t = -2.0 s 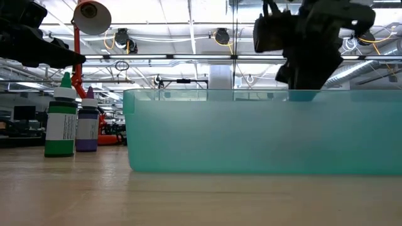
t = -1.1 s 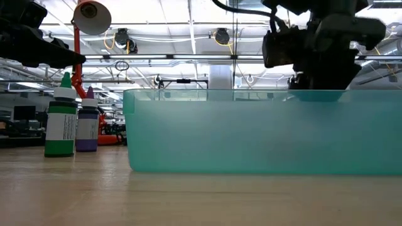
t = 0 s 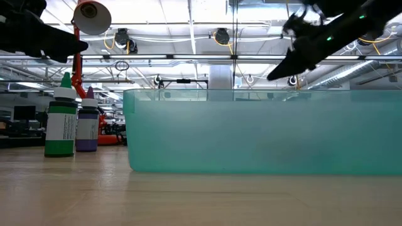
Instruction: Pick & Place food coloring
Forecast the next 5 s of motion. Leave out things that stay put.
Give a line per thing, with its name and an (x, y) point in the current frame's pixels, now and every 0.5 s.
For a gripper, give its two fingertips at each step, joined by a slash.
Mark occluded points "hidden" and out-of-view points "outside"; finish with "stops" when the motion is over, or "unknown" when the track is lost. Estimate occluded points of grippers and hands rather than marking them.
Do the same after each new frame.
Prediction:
dark food coloring bottle: hidden hidden hidden hidden hidden hidden (255, 79) (274, 86) hidden hidden hidden
robot's right gripper: (266, 76)/(267, 76) (225, 102)/(225, 102) (219, 122)/(220, 122) (221, 129)/(222, 129) (221, 135)/(221, 135) (222, 133)/(222, 133) (244, 79)/(243, 80) (274, 90)/(271, 91) (283, 130)/(279, 130) (289, 129)/(272, 129) (229, 69)/(227, 70)

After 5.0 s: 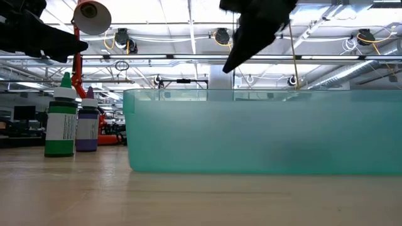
robot's right gripper: (229, 69)/(227, 70) (207, 104)/(210, 104) (212, 132)/(214, 131) (213, 133)/(214, 132) (211, 131)/(211, 131) (204, 129)/(206, 128) (203, 139)/(205, 139) (201, 132)/(203, 132) (201, 132)/(202, 132) (201, 110)/(201, 110) (242, 61)/(241, 63)

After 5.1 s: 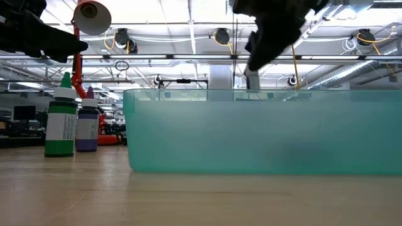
robot's right gripper: (250, 70)/(249, 72) (257, 108)/(256, 108) (258, 125)/(257, 125) (259, 130)/(256, 131) (243, 89)/(241, 95) (206, 85)/(208, 87) (202, 128)/(203, 128) (204, 132)/(205, 133) (201, 131)/(202, 131) (202, 118)/(202, 118) (220, 54)/(219, 56)

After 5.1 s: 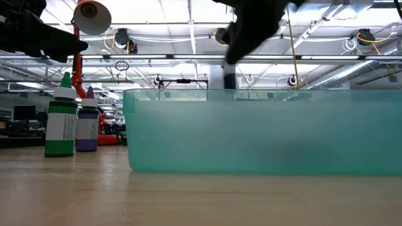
robot's left gripper: (91, 45)/(81, 39) (91, 45)/(81, 39) (91, 45)/(81, 39) (91, 45)/(81, 39) (91, 45)/(81, 39) (91, 45)/(81, 39) (91, 44)/(81, 38) (91, 44)/(81, 38) (91, 44)/(81, 38) (95, 48)/(92, 40) (110, 52)/(115, 46)
robot's right gripper: (230, 63)/(229, 64) (234, 109)/(234, 109) (241, 120)/(241, 120) (243, 124)/(242, 124) (243, 121)/(240, 123) (271, 12)/(265, 22) (292, 49)/(291, 52) (308, 68)/(305, 70) (315, 62)/(311, 65) (315, 57)/(311, 62) (315, 56)/(311, 61)

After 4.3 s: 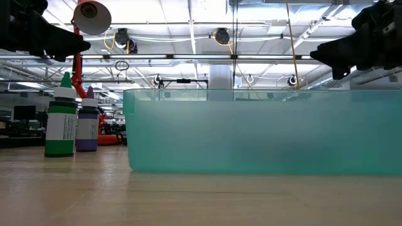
robot's left gripper: (94, 45)/(87, 39) (100, 49)/(100, 41) (155, 60)/(158, 52) (185, 109)/(189, 105) (188, 131)/(184, 133) (190, 132)/(188, 134) (189, 136)/(188, 138) stops

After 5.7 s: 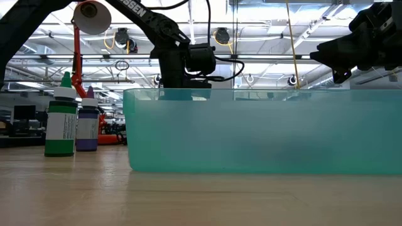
robot's left gripper: (187, 138)/(187, 138) (173, 121)/(173, 121) (162, 126)/(164, 127) (163, 137)/(165, 139) (163, 137)/(164, 139) (164, 137)/(165, 138) (164, 137)/(164, 138) (165, 141)/(165, 141) (165, 114)/(165, 114) (171, 66)/(170, 65) (181, 99)/(179, 98)

